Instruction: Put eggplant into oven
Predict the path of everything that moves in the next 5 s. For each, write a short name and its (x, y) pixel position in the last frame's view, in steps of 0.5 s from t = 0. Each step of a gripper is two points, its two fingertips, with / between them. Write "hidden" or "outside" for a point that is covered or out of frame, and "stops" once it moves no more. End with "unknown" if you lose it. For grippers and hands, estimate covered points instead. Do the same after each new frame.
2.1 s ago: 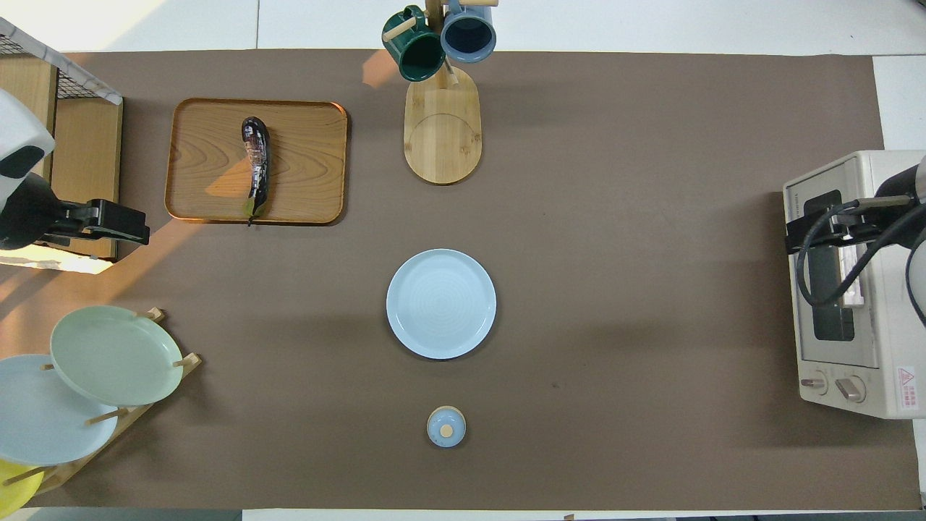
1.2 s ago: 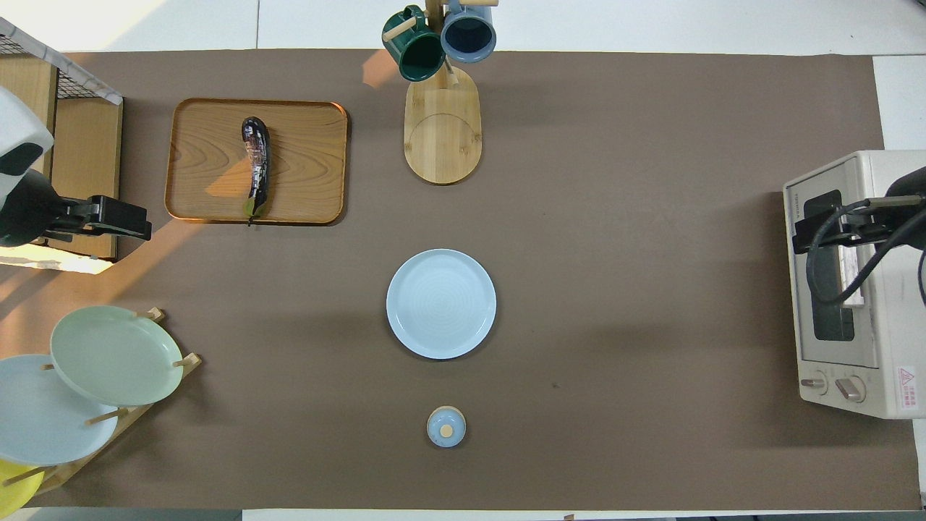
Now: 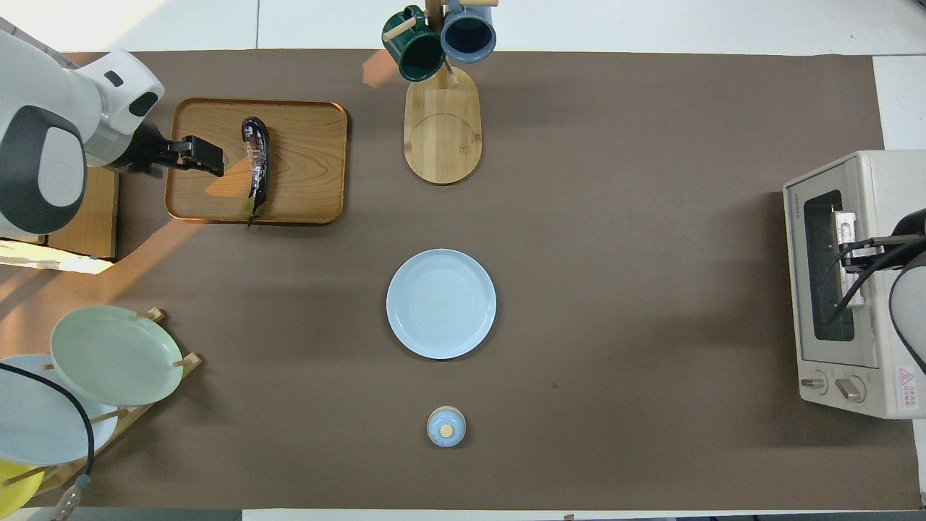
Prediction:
dark purple eggplant: (256, 168) (256, 168) (256, 168) (256, 168) (257, 168) (251, 160) (299, 201) (400, 273) (445, 311) stops
oven door with glass window: (831, 263) (831, 263) (831, 263) (811, 264) (764, 268) (754, 271) stops
robot's left gripper: (215, 168)/(158, 170) (265, 163)/(215, 162) (277, 165)/(229, 162) (280, 171)/(240, 169) (270, 171)/(254, 171) (263, 164)/(248, 163) (300, 193)/(282, 194) (429, 270)/(412, 272) (458, 313)/(442, 314) (456, 310)/(439, 312) (446, 279)/(394, 287)
robot's right gripper: (853, 265)/(852, 265) (856, 273)/(856, 273) (853, 276)/(853, 276) (815, 275)/(815, 275) (713, 267)/(713, 267) (696, 270)/(696, 270) (690, 270)/(689, 270) (688, 260)/(661, 261) (710, 259)/(655, 261) (710, 258)/(655, 260) (698, 253)/(643, 260)

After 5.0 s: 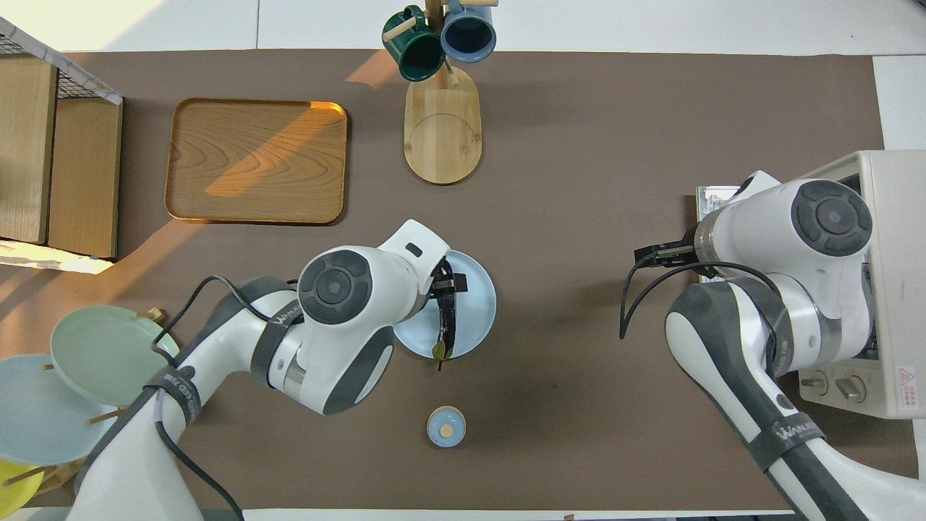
dark purple eggplant: (440, 308) (440, 308) (440, 308) (440, 308) (456, 307) (513, 280) (634, 228) (755, 237) hidden hidden hidden
light blue plate: (441, 304) (441, 304) (441, 304) (441, 304) (450, 305) (513, 279) (640, 229) (751, 244) (807, 246) (806, 250) hidden
robot's left gripper: (450, 283)/(399, 290) (323, 209)/(266, 217) (271, 198)/(212, 205) (201, 212)/(133, 215) (185, 253)/(114, 255) (161, 241)/(90, 242) (156, 249)/(84, 251) stops
robot's right gripper: (700, 253)/(645, 259) (614, 257)/(558, 268) (424, 286)/(367, 291) (407, 300)/(357, 305) (403, 313)/(393, 315) (442, 302)/(441, 303) (580, 240)/(579, 241) (706, 255)/(704, 256) (765, 267)/(764, 267) (775, 270)/(752, 279) (709, 258)/(697, 262)

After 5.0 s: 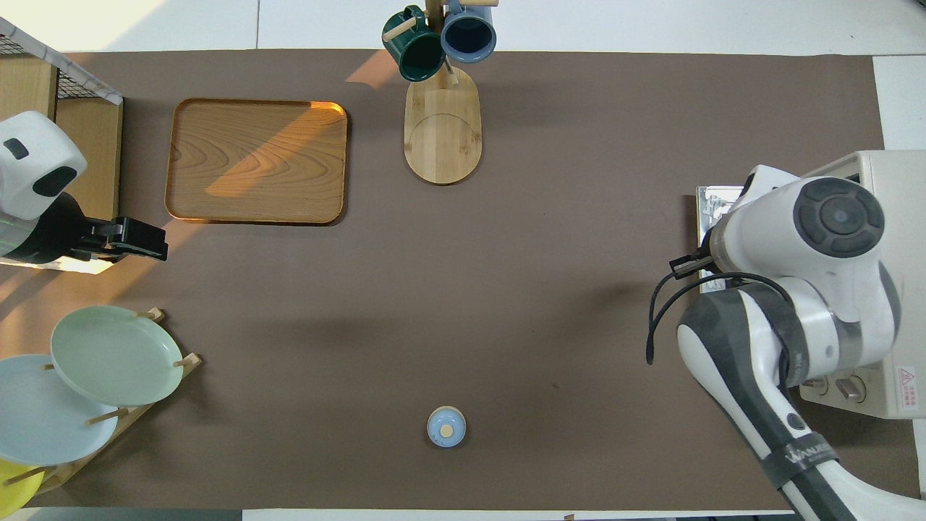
dark purple eggplant: hidden hidden (812, 249) (832, 246) hidden hidden hidden hidden hidden hidden hidden
oven door with glass window: (750, 272) (750, 272) (750, 272) (755, 271) hidden (831, 263) stops
robot's left gripper: (159, 249)/(87, 250) (159, 249)/(87, 250) (157, 249)/(85, 250) (155, 245)/(82, 247) (142, 246)/(67, 247) stops
robot's right gripper: (698, 258)/(691, 260) (679, 266)/(679, 266) (691, 267)/(691, 267) (716, 252)/(716, 252) (809, 241)/(808, 241) (845, 264)/(844, 264) (844, 239)/(818, 248) (855, 229)/(786, 245) (833, 226)/(762, 242) (845, 230)/(773, 243) (863, 227)/(788, 239)

